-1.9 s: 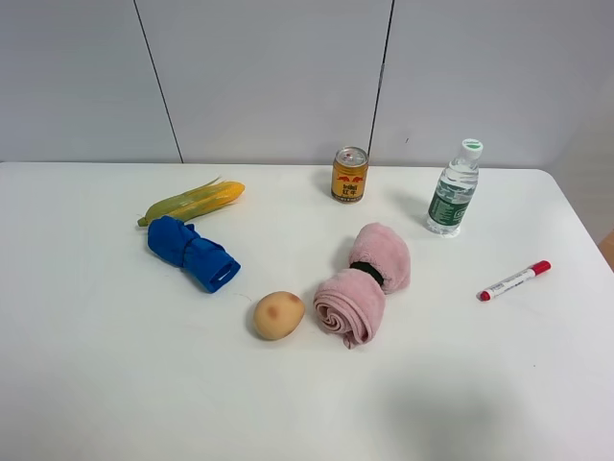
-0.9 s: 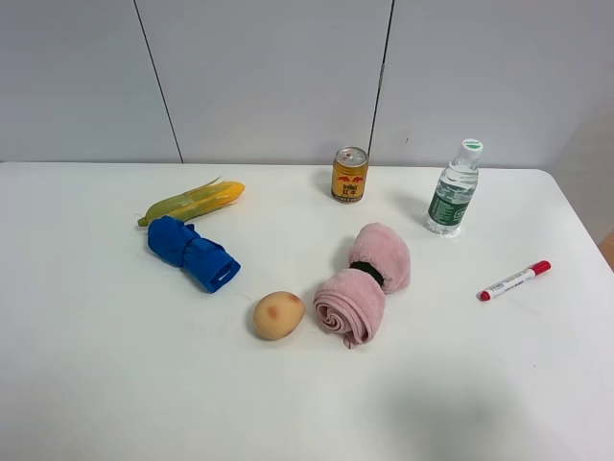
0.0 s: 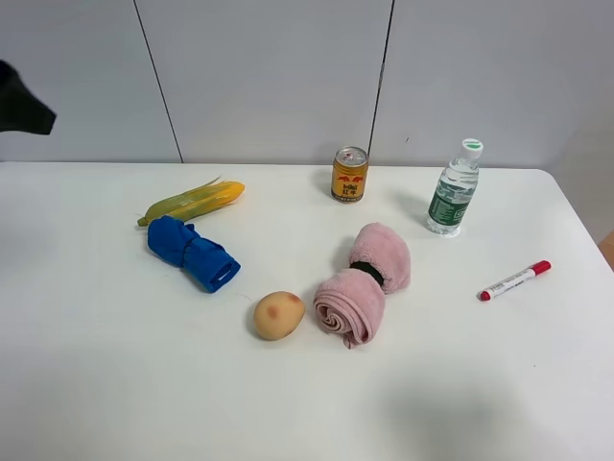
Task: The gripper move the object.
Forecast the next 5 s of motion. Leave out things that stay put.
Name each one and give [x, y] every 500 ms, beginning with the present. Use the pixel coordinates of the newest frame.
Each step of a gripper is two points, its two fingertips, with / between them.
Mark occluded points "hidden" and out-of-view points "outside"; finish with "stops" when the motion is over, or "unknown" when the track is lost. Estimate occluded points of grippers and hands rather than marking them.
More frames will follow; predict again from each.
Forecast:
rolled pink towel with black band: [364, 283] [364, 283] [364, 283] [364, 283] [364, 283] [364, 284] [365, 285] [365, 286] [357, 270] [330, 254] [167, 246]
black robot gripper: [49, 133]/[56, 117] [218, 190]/[226, 179] [327, 234]/[335, 225] [331, 245]/[360, 250] [334, 255]/[385, 275] [338, 264]/[396, 289] [343, 269]/[390, 289] [348, 273]/[383, 288] [342, 265]/[376, 284] [319, 258]/[351, 277] [183, 261]/[201, 251]

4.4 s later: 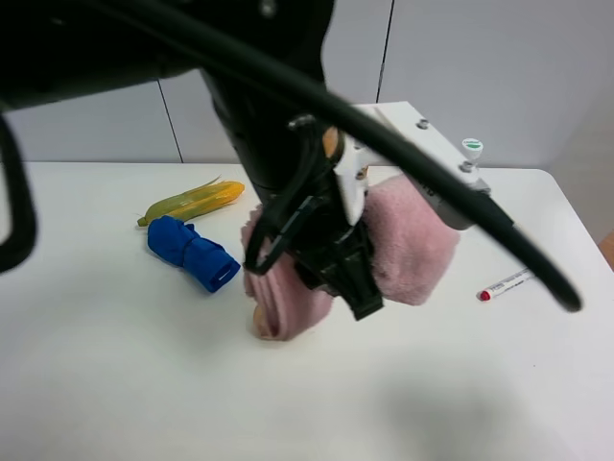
rolled pink towel with black band: [349, 255] [187, 247] [99, 273] [100, 296] [110, 302] [114, 304] [118, 307] stops
black robot gripper: [336, 257]/[369, 280] [199, 260]/[219, 254] [106, 284]/[131, 273] [88, 305]/[124, 293] [104, 296]/[135, 283] [123, 277]/[142, 264] [143, 258]/[149, 244] [78, 204]/[82, 189] outside outside outside

